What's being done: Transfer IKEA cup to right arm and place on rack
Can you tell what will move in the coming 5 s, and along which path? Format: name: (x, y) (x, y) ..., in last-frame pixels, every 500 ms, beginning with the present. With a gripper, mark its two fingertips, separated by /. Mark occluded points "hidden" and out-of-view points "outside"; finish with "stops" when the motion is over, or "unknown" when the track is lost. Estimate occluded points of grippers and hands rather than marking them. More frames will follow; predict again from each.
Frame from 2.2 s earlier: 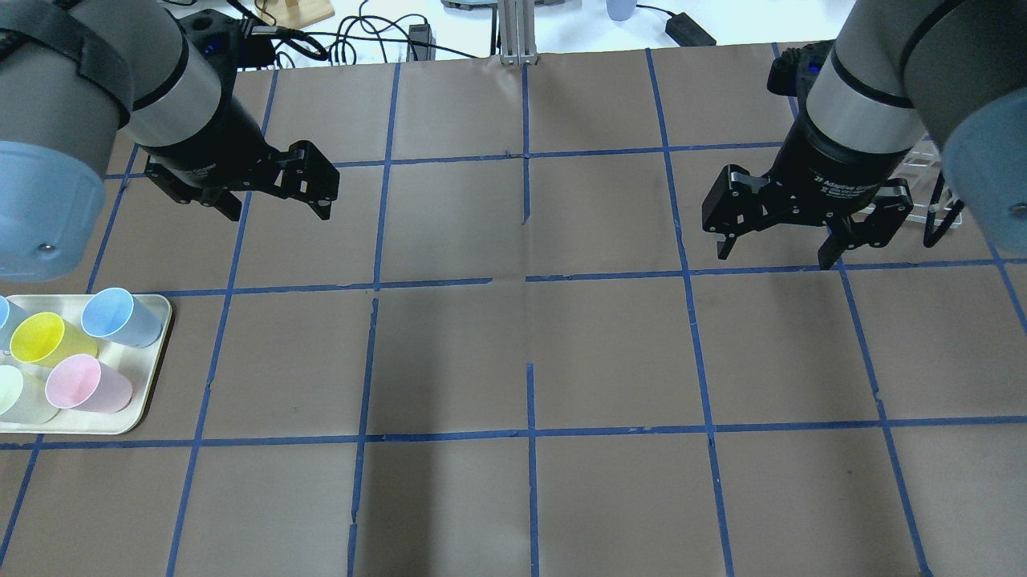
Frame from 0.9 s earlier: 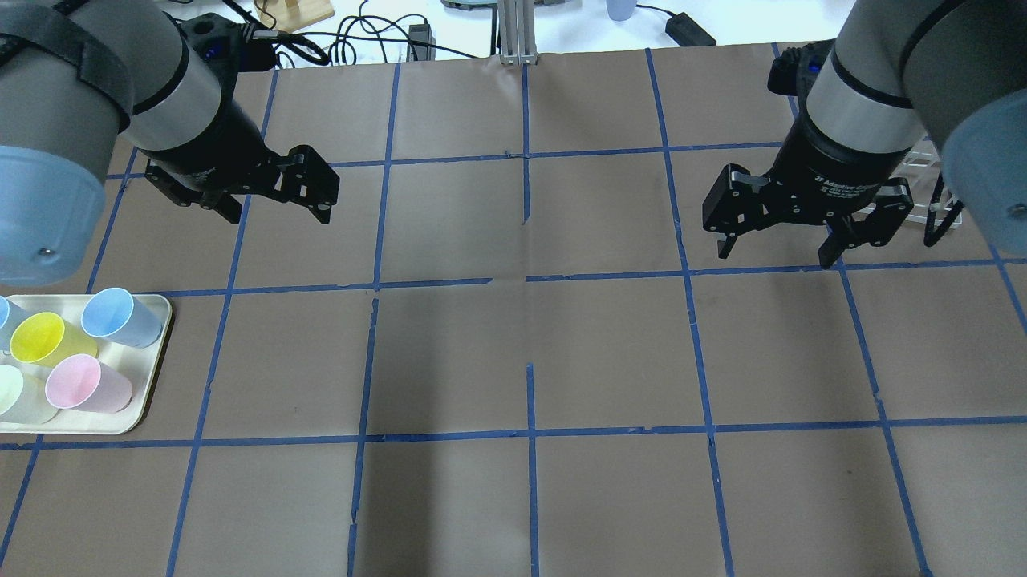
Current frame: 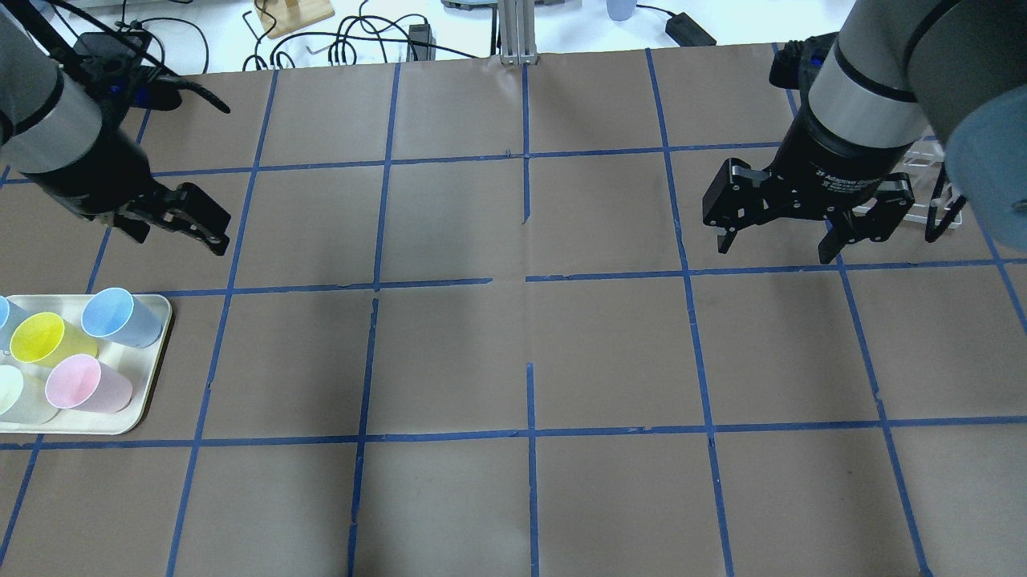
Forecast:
light blue cup: (124, 317) (124, 317) (124, 317) (124, 317) (124, 317) (123, 317) (118, 312) (112, 307) (114, 298) (188, 253) (290, 204)
robot's left gripper: (145, 237)/(219, 248) (73, 261)/(131, 282) (60, 263)/(94, 300) (70, 275)/(86, 317) (72, 273)/(88, 314) (88, 278)/(106, 316) (99, 287)/(112, 315) (104, 298)/(105, 299) (102, 287)/(103, 288) (177, 245)/(178, 246) (279, 214)/(280, 214)
robot's right gripper: (727, 245)/(818, 255) (728, 248)/(820, 258) (724, 250)/(815, 260) (724, 251)/(814, 262) (724, 249)/(815, 260) (727, 235)/(817, 246) (729, 233)/(818, 245) (728, 230)/(817, 242) (655, 209)/(733, 235) (563, 165)/(626, 212) (537, 119)/(572, 189)

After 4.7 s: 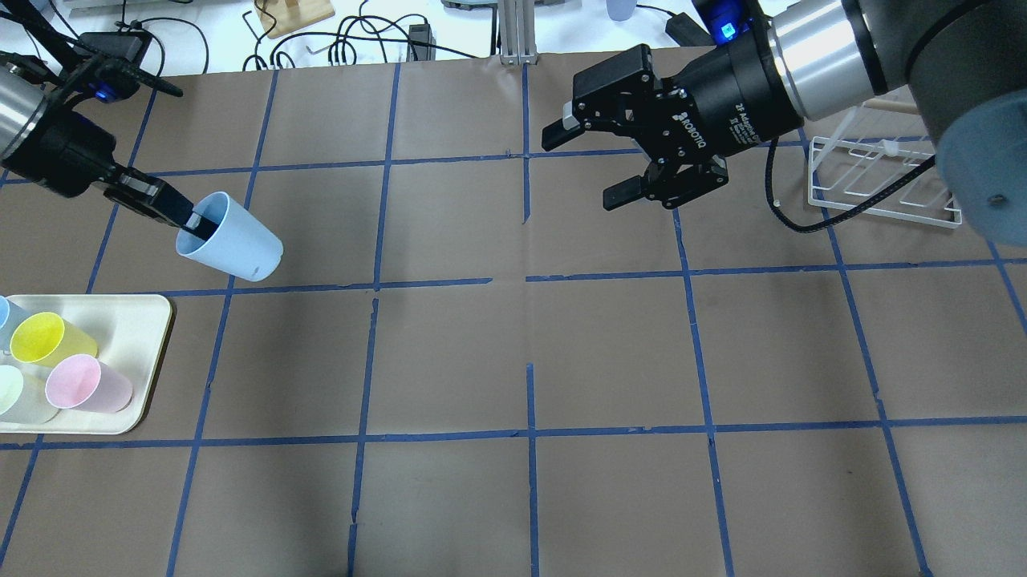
light blue cup: (231, 237) (319, 189) (382, 159) (445, 130) (486, 141) (501, 144) (508, 143) (509, 139) (517, 124) (560, 75) (602, 136)
robot's left gripper: (216, 235)/(217, 235) (307, 201)/(308, 200) (383, 162)/(383, 160) (445, 145)/(445, 143) (480, 170)/(480, 168) (491, 173)/(491, 172) (499, 172)/(499, 170) (497, 181)/(497, 156) (452, 200)/(460, 134) (359, 240)/(398, 197) (302, 253)/(369, 237)
robot's right gripper: (548, 145)/(604, 200) (533, 115)/(557, 189) (535, 113)/(537, 193) (536, 102)/(534, 186) (537, 93)/(532, 182) (535, 97)/(531, 183) (528, 101)/(524, 176) (525, 101)/(521, 169) (530, 86)/(525, 156) (576, 37)/(566, 112) (612, 97)/(619, 157)

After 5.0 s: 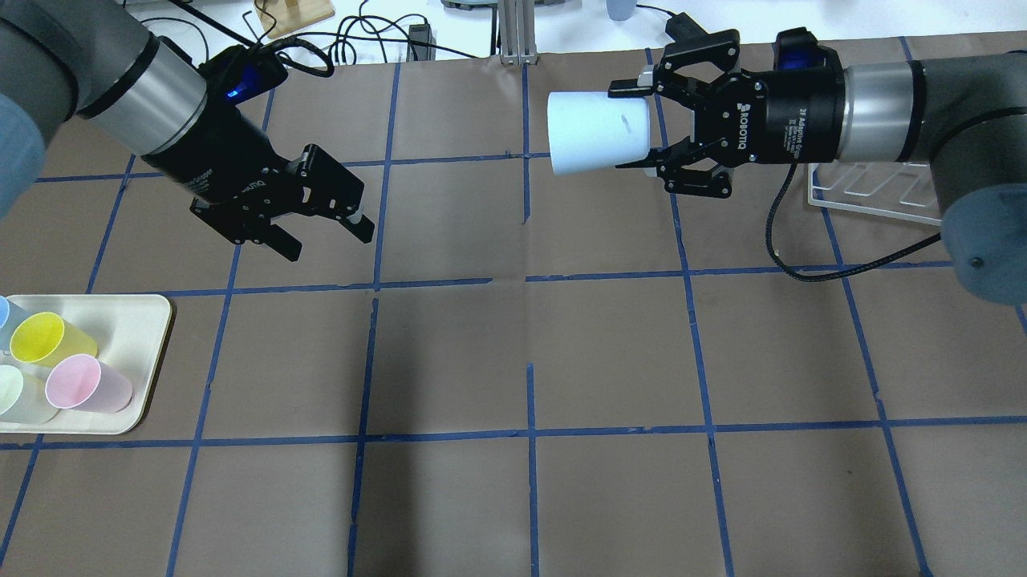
light blue cup: (597, 133) (672, 176) (763, 196) (835, 178) (879, 152) (892, 145) (896, 141) (897, 141) (892, 151) (886, 161) (878, 167)
robot's left gripper: (304, 254)/(370, 236) (284, 229)/(359, 227) (264, 199)/(342, 203) (249, 198)/(330, 196) (238, 204)/(321, 200) (241, 204)/(323, 200) (243, 206)/(325, 202) (244, 206)/(325, 203) (245, 208)/(327, 205) (247, 208)/(328, 204) (259, 200)/(338, 194)
robot's right gripper: (610, 91)/(616, 153) (672, 143)/(700, 187) (752, 181)/(796, 204) (823, 157)/(876, 159) (863, 136)/(915, 128) (875, 134)/(924, 124) (887, 123)/(935, 111) (881, 130)/(928, 119) (875, 141)/(920, 132) (873, 149)/(916, 141) (868, 148)/(929, 137)

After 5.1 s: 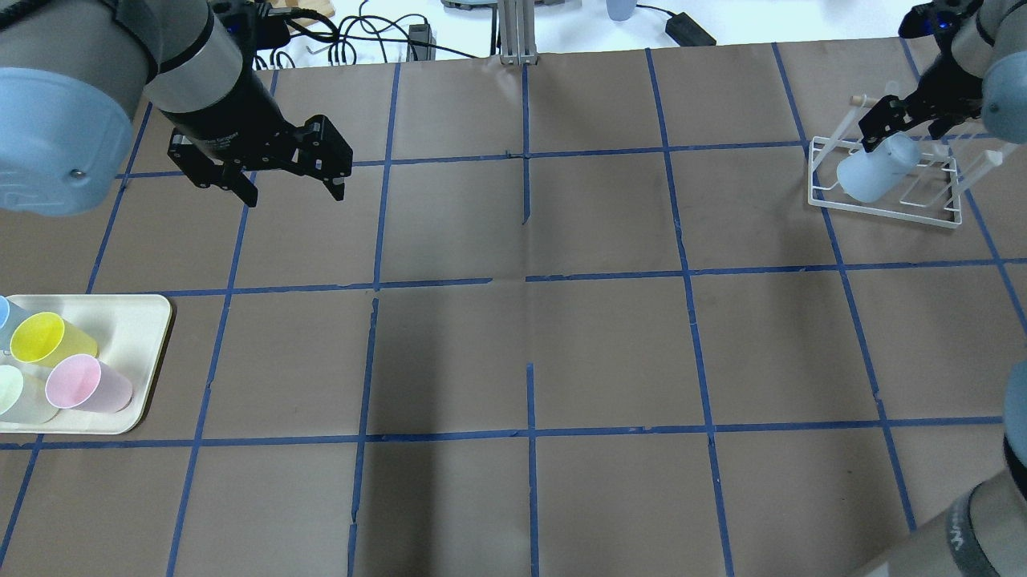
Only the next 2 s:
robot's right gripper: (871, 145)/(933, 133) (888, 139)/(961, 130) (819, 165)/(904, 164) (745, 224)/(834, 222) (738, 259)/(827, 255)

